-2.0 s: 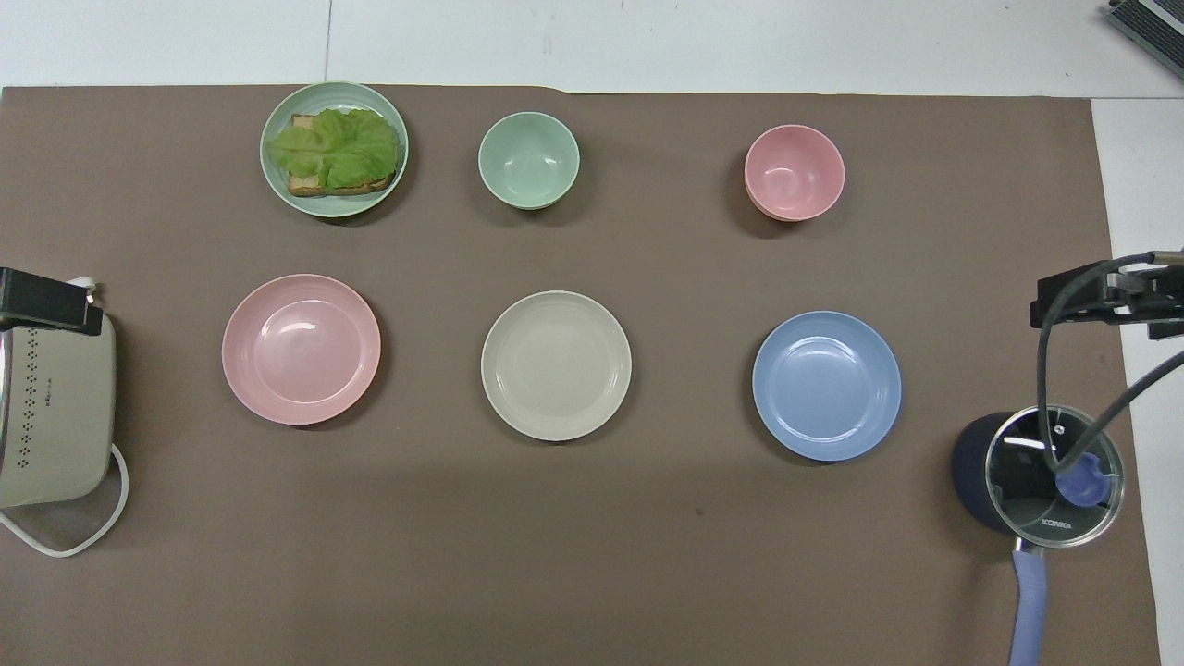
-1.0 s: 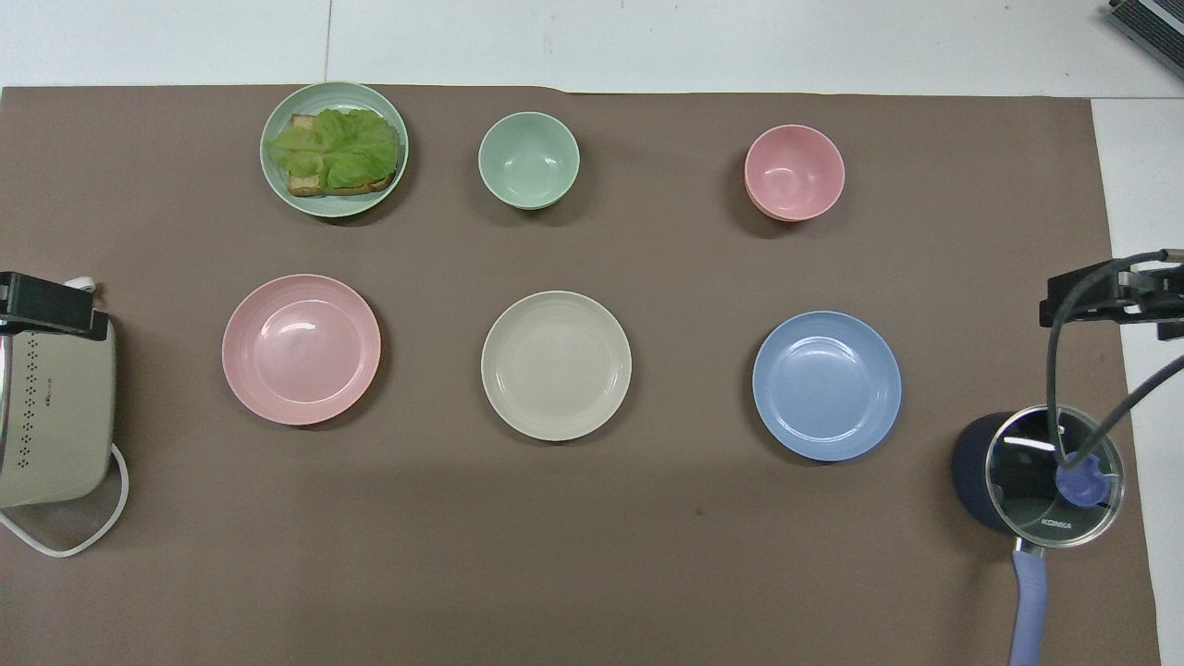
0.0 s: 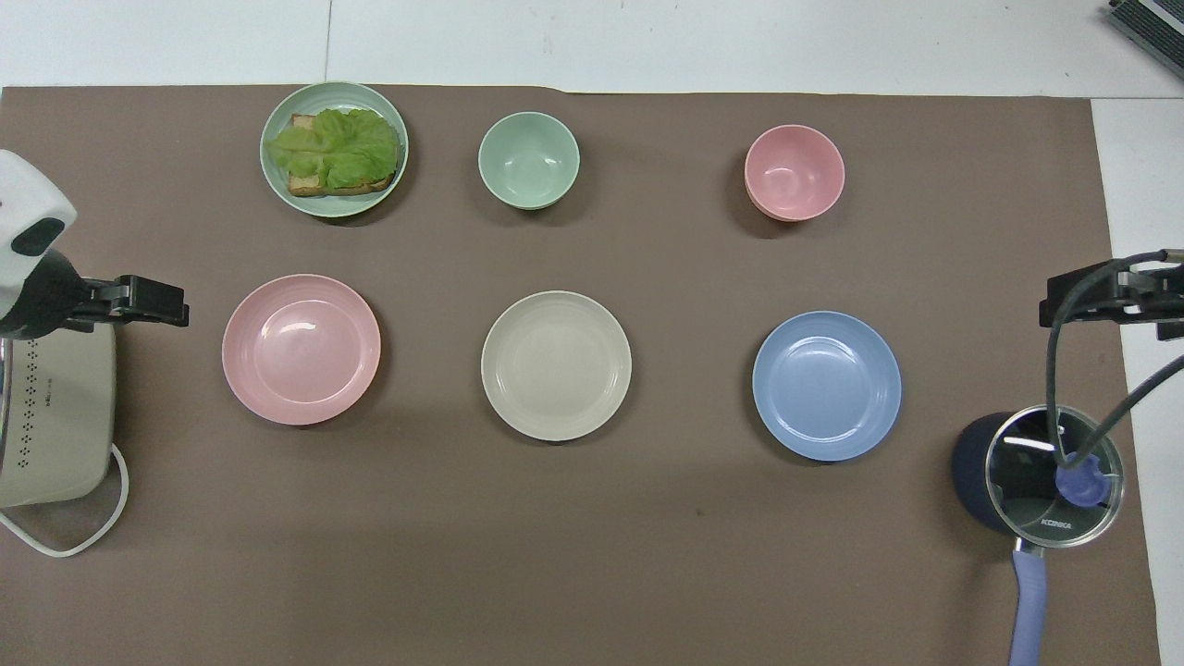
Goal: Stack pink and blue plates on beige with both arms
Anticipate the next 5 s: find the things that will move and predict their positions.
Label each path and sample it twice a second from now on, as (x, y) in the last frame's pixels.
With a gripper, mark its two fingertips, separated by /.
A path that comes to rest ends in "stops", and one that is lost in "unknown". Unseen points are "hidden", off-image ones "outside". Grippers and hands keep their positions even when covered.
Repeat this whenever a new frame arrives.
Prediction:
pink plate: (302, 348) (302, 348) (302, 348) (302, 348) (300, 342) (270, 324) (391, 316) (506, 339) (540, 362) (543, 361) (553, 363)
robot's left gripper: (178, 307)/(87, 313) (216, 315)/(139, 316) (251, 336)/(183, 333) (250, 336)/(202, 333) (226, 326)/(223, 326) (175, 306)/(172, 306) (300, 309)/(296, 309) (446, 340)/(442, 341) (467, 360)/(464, 360) (469, 358)/(466, 359) (480, 352)/(452, 356)

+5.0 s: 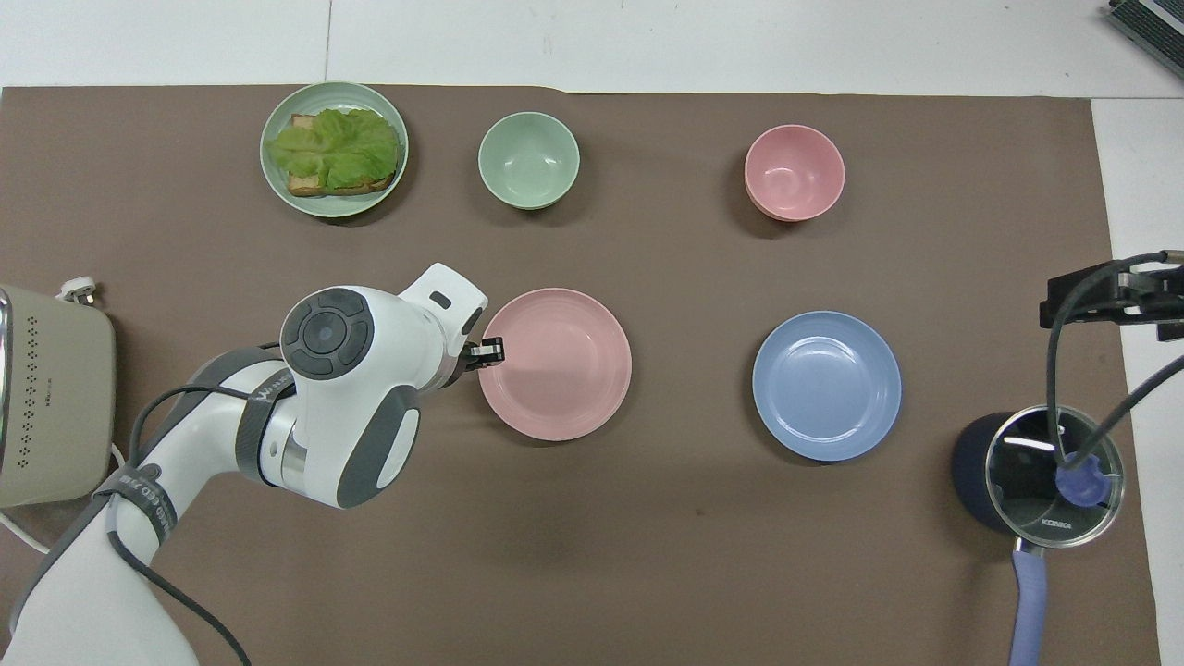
blue plate: (827, 385) (827, 385) (827, 385) (827, 385) (827, 385) (827, 385) (824, 385) (817, 382) (800, 366) (705, 350) (595, 354)
robot's left gripper: (480, 353)/(454, 357) (451, 311)/(381, 324) (293, 303)/(212, 310) (196, 314)/(101, 313) (138, 324)/(29, 321) (127, 329)/(16, 327) (117, 330)/(4, 329) stops
robot's right gripper: (1161, 328)/(1050, 315) (1164, 328)/(1053, 315) (1140, 316)/(1037, 306) (1033, 334)/(951, 327) (960, 359)/(890, 355) (931, 382)/(870, 382) (897, 388)/(875, 387) (888, 385)/(885, 385) (892, 364)/(889, 364) (791, 353)/(788, 353) (675, 362)/(672, 362)

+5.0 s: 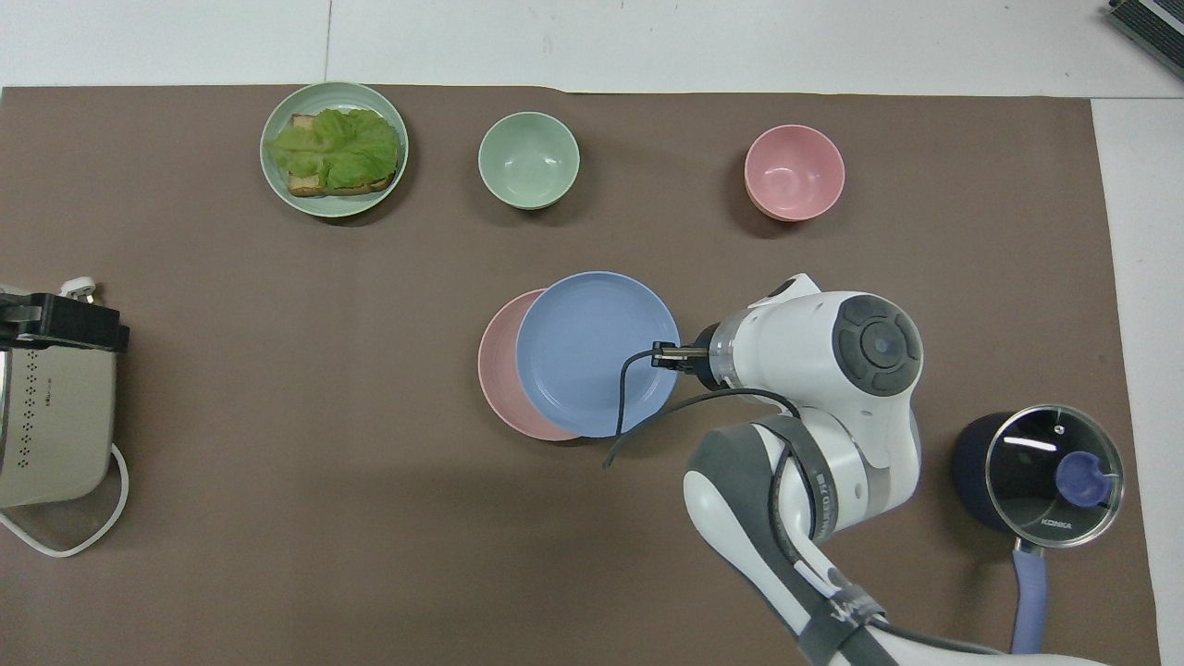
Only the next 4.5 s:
blue plate: (598, 353) (552, 361) stops
robot's right gripper: (678, 363)/(675, 362) (628, 371)/(625, 370) (624, 369)/(621, 369) (633, 369)/(603, 366) (703, 340)/(636, 329) (877, 337)/(800, 316) (1067, 341)/(968, 322) (1120, 315)/(1012, 299) stops

